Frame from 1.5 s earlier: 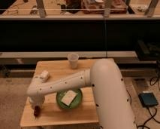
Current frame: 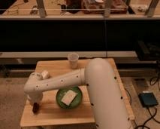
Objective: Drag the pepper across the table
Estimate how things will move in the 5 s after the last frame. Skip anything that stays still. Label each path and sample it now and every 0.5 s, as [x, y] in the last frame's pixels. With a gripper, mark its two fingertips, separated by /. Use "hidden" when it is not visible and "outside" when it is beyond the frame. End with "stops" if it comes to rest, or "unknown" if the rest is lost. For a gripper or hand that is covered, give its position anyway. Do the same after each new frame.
dark red pepper: [36, 108] [36, 107] [37, 106] [40, 95] [43, 92] [45, 91] [46, 89] [49, 86] [54, 85] [59, 83] [62, 82]
robot's right gripper: [37, 104]/[31, 105] [37, 103]/[31, 103] [36, 102]/[34, 102] [40, 90]/[39, 90] [44, 89]/[43, 88] [44, 88]/[43, 88] [46, 86]/[45, 86] [49, 83]/[48, 82] [54, 82]/[53, 81] [60, 80]/[59, 80] [63, 79]/[62, 79]

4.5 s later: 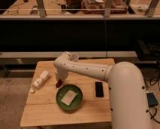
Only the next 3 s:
dark red pepper: [59, 83] [62, 82] [68, 80] [77, 82] [84, 85] [87, 87] [88, 90]
robot's right gripper: [60, 80]/[59, 80] [63, 79]/[62, 79] [69, 77]/[68, 76] [78, 80]/[77, 80] [85, 82]/[85, 81] [89, 85]/[88, 84] [91, 88]/[90, 87]

